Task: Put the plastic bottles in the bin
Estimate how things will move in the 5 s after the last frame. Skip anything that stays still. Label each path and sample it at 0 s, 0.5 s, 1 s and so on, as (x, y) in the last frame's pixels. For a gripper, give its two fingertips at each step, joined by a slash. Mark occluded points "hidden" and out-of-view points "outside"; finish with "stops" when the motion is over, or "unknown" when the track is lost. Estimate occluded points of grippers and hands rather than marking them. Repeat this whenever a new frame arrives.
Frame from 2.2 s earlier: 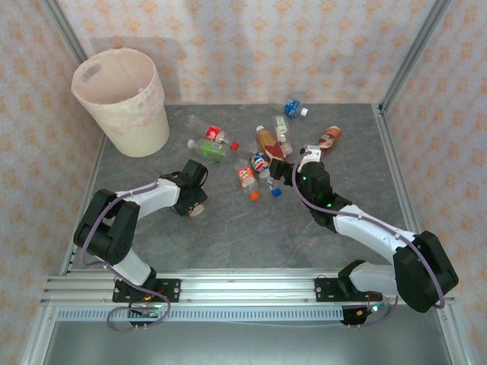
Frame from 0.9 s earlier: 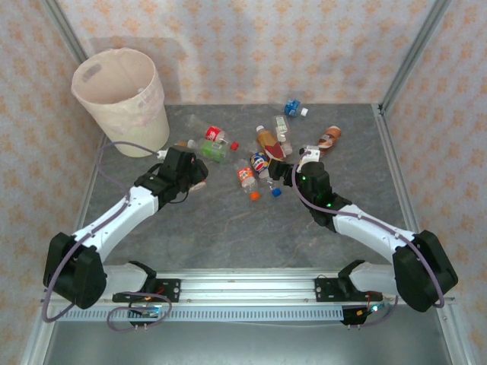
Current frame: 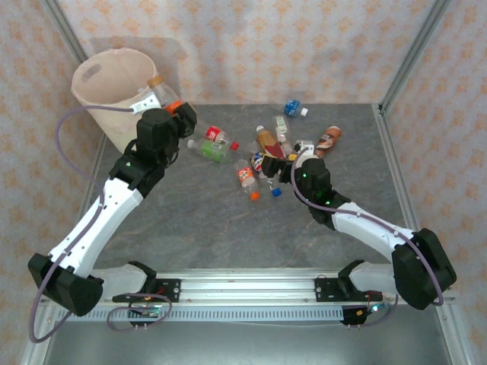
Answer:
clear bottle with gold cap and orange label: (172, 104) (133, 62) hidden hidden hidden hidden hidden hidden hidden hidden hidden
Pepsi bottle with blue cap: (262, 166) (262, 166) (262, 166) (262, 166) (262, 166) (262, 166) (262, 166) (262, 164) (262, 157) (262, 150) (260, 143)
robot's left gripper: (171, 116)/(186, 107) (132, 73)/(147, 63) (91, 59)/(107, 50) (90, 79)/(106, 73) (77, 82)/(104, 72) (89, 80)/(116, 66) (124, 91)/(150, 76) (177, 127)/(199, 115) (177, 136)/(199, 123) (178, 139)/(200, 126) (209, 140)/(226, 130)
robot's right gripper: (266, 156)/(289, 156) (267, 155)/(291, 155) (268, 152)/(292, 153) (270, 154)/(294, 155) (271, 154)/(296, 155) (273, 159)/(298, 160) (271, 178)/(292, 178) (263, 180)/(282, 179) (265, 186)/(281, 185) (269, 184)/(281, 183) (261, 169)/(272, 167)

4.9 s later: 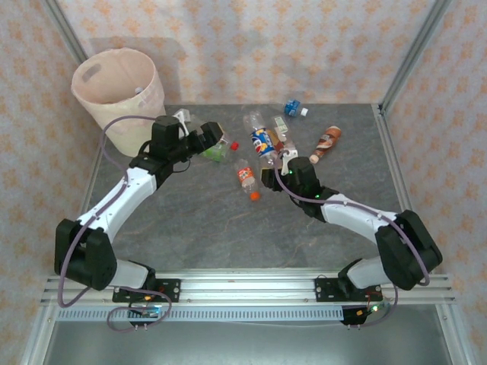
Pepsi bottle with blue cap: (263, 144) (251, 140) (242, 142) (239, 141) (224, 133) (186, 104) (145, 74) (107, 46) (118, 61) (135, 80) (140, 85)
robot's left gripper: (201, 141)/(220, 130) (227, 134)/(244, 125) (237, 129)/(250, 124) (237, 127)/(247, 123) (225, 120)/(235, 116) (195, 100)/(208, 97) (124, 64)/(142, 59) (75, 21)/(94, 15) (96, 44)/(112, 38) (117, 64)/(133, 57) (119, 71)/(145, 59)
robot's right gripper: (264, 171)/(276, 169) (252, 166)/(261, 165) (243, 169)/(251, 167) (242, 171)/(259, 165) (254, 171)/(276, 161) (289, 151)/(315, 157) (288, 152)/(313, 159) (288, 152)/(312, 159) stops

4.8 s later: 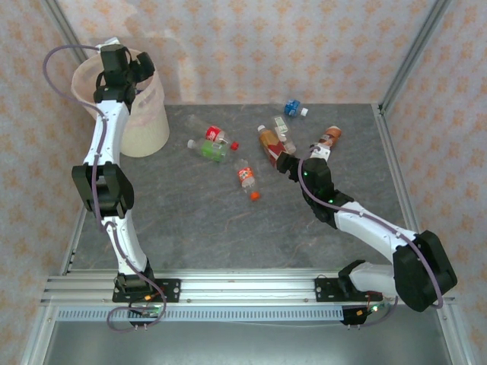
brown coffee bottle with cream cap: (326, 143) (326, 143) (326, 143) (326, 143) (325, 144) (322, 148) (307, 159) (279, 163) (268, 156) (264, 149) (261, 143)
robot's left gripper: (119, 71)/(142, 60) (116, 65)/(142, 52) (142, 80)/(167, 68) (156, 120)/(177, 106) (147, 129)/(170, 115) (164, 129)/(187, 120) (196, 136)/(218, 133) (238, 149)/(257, 153) (252, 161)/(271, 171) (262, 168)/(269, 172) (261, 164)/(268, 168)
robot's right gripper: (285, 154)/(309, 161) (288, 154)/(312, 162) (310, 147)/(332, 161) (321, 129)/(341, 143) (322, 128)/(339, 140) (324, 135)/(335, 144) (308, 138)/(317, 146) (275, 140)/(282, 147) (267, 132)/(272, 139) (265, 128)/(271, 136) (271, 128)/(284, 138)

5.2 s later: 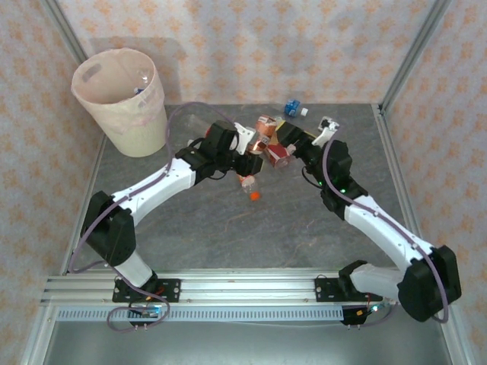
brown coffee bottle with cream cap: (259, 140) (197, 101) (135, 62) (99, 48) hidden hidden (139, 90) stops
robot's left gripper: (254, 159)/(261, 163) (207, 128)/(217, 130) (144, 89)/(156, 85) (111, 70)/(120, 64) (110, 73)/(126, 60) (111, 84)/(135, 66) (145, 93)/(171, 78) (170, 120)/(194, 105) (164, 136)/(189, 122) (167, 139)/(191, 124) (177, 140)/(201, 128)
robot's right gripper: (282, 123)/(300, 132) (296, 134)/(319, 144) (294, 135)/(318, 145) (293, 135)/(318, 144) (290, 139)/(316, 147) (292, 138)/(317, 147) (282, 144)/(307, 150) (260, 168)/(282, 171) (246, 188)/(264, 187) (246, 193)/(260, 191) (250, 193)/(256, 192)

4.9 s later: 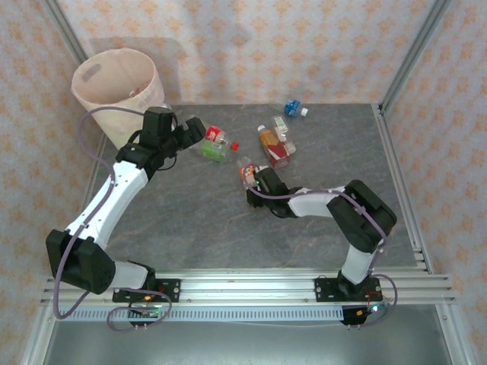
small soda bottle with orange cap: (249, 176) (243, 158) (237, 151) (232, 144) (234, 143) (224, 130) (177, 99) hidden hidden hidden hidden
robot's left gripper: (174, 140)/(199, 127) (189, 140)/(211, 128) (220, 150)/(240, 141) (233, 139)/(244, 134) (234, 138)/(244, 134) (222, 122)/(233, 119) (150, 86)/(165, 80) (103, 63)/(117, 56) (108, 68)/(123, 62) (123, 83)/(150, 71) (161, 105)/(189, 91)
robot's right gripper: (250, 194)/(256, 192) (244, 179)/(250, 177) (234, 172)/(239, 170) (231, 167)/(235, 165) (228, 170)/(242, 165) (246, 162)/(270, 154) (273, 149)/(300, 152) (277, 149)/(304, 154) stops

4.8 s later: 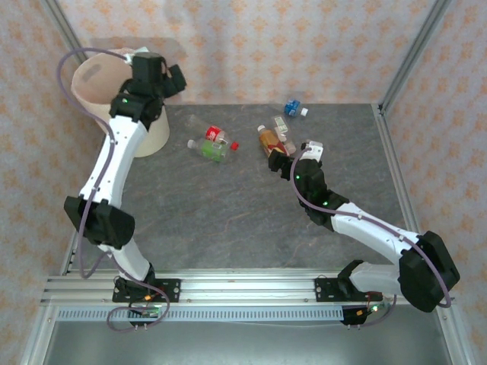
green-label bottle with white cap: (212, 150) (212, 150) (212, 150) (212, 150) (208, 153) (199, 158) (198, 159) (191, 138) (167, 103) (124, 67) (103, 56)
robot's left gripper: (143, 87)/(171, 74) (181, 128)/(206, 113) (193, 152)/(214, 139) (192, 155)/(211, 140) (196, 159)/(214, 144) (190, 163)/(206, 153) (192, 165)/(206, 157) (190, 153)/(202, 147) (172, 110)/(185, 104) (103, 69)/(118, 62) (91, 52)/(108, 52)
robot's right gripper: (278, 149)/(304, 155) (281, 151)/(307, 158) (284, 153)/(310, 160) (284, 153)/(310, 160) (284, 154)/(310, 161) (284, 154)/(310, 161) (284, 154)/(310, 161) (275, 155)/(302, 156) (264, 153)/(289, 149) (264, 149)/(289, 147) (267, 149)/(293, 149)

